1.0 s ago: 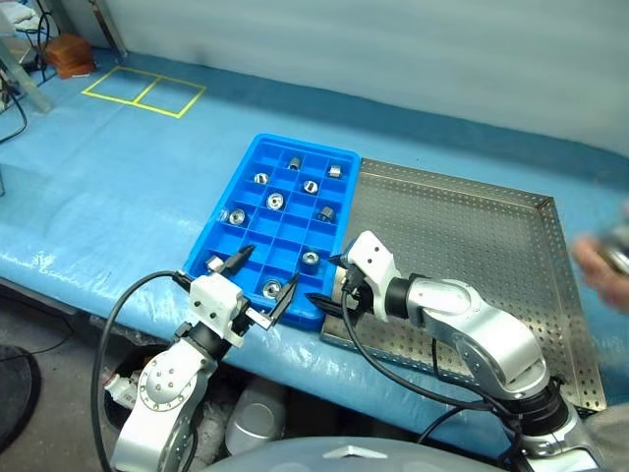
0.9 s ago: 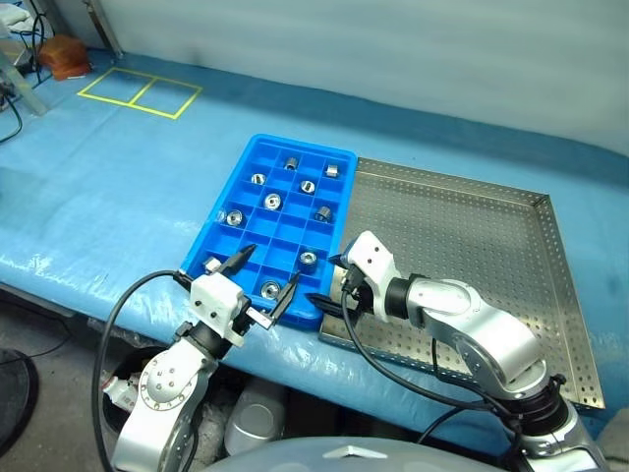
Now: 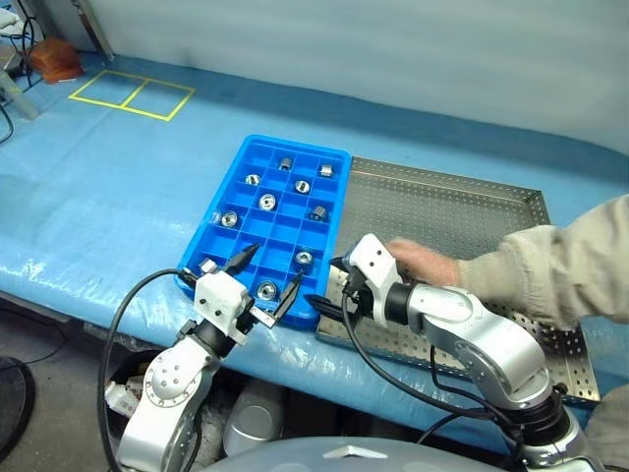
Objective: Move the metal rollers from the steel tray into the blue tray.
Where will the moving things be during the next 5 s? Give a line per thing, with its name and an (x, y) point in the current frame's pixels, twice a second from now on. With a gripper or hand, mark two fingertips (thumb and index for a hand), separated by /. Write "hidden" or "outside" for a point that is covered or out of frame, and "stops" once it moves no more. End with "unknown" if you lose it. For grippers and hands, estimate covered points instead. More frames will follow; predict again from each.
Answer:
metal roller: hidden hidden hidden (357, 270) (327, 265) (318, 264) (311, 264) (305, 252) (281, 204) (229, 208) (203, 245)
metal roller: hidden hidden hidden hidden (397, 278) (392, 272) (388, 275) (384, 275) (389, 274) (397, 273) hidden
left gripper: (258, 244)/(302, 272) (262, 243)/(305, 272) (263, 242)/(306, 271) (285, 214)/(323, 248) (322, 202)/(347, 242) (322, 230)/(332, 269) (314, 251)/(321, 283) (308, 242)/(314, 264) (286, 193)/(301, 210) (231, 201)/(245, 211) (201, 240)/(217, 249)
right gripper: (304, 296)/(329, 261) (305, 295)/(329, 260) (306, 294)/(329, 260) (320, 276)/(351, 246) (358, 283)/(399, 262) (370, 283)/(415, 266) (369, 283)/(417, 268) (364, 278)/(411, 262) (346, 272)/(388, 249) (337, 270)/(376, 244) (324, 274)/(359, 246)
human hand: (395, 272)/(381, 250) (466, 296)/(447, 276) (506, 326)/(485, 303) (604, 452)/(591, 425) outside outside outside outside outside outside outside

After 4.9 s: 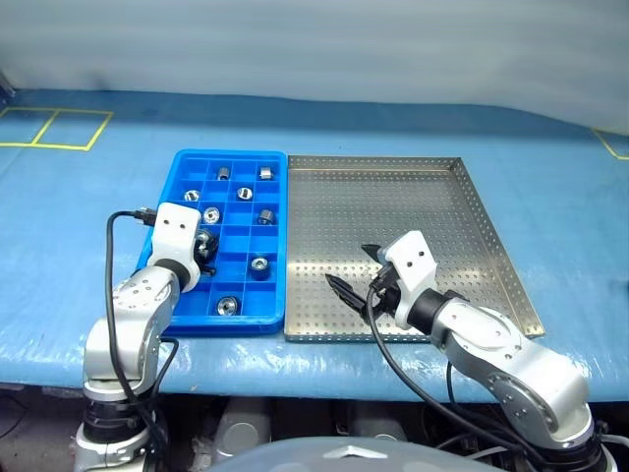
metal roller: (203, 241) (203, 260) hidden hidden (167, 288) (158, 295) (155, 297) (157, 295) hidden hidden hidden
metal roller: hidden hidden hidden (397, 278) (380, 269) (375, 267) (371, 257) (349, 222) (272, 221) (233, 229) (225, 239)
left gripper: (201, 236)/(217, 246) (197, 254)/(216, 261) (245, 235)/(271, 249) (319, 199)/(353, 225) (354, 242)/(385, 264) (373, 253)/(400, 278) (372, 248)/(386, 263) (349, 213)/(369, 226) (268, 211)/(290, 221) (227, 221)/(248, 228) (214, 232)/(237, 240)
right gripper: (325, 274)/(361, 246) (320, 274)/(354, 246) (344, 278)/(383, 256) (384, 284)/(432, 272) (401, 297)/(455, 292) (403, 295)/(457, 291) (397, 288)/(450, 283) (375, 273)/(425, 262) (350, 268)/(395, 251) (342, 268)/(386, 249) (343, 269)/(387, 251)

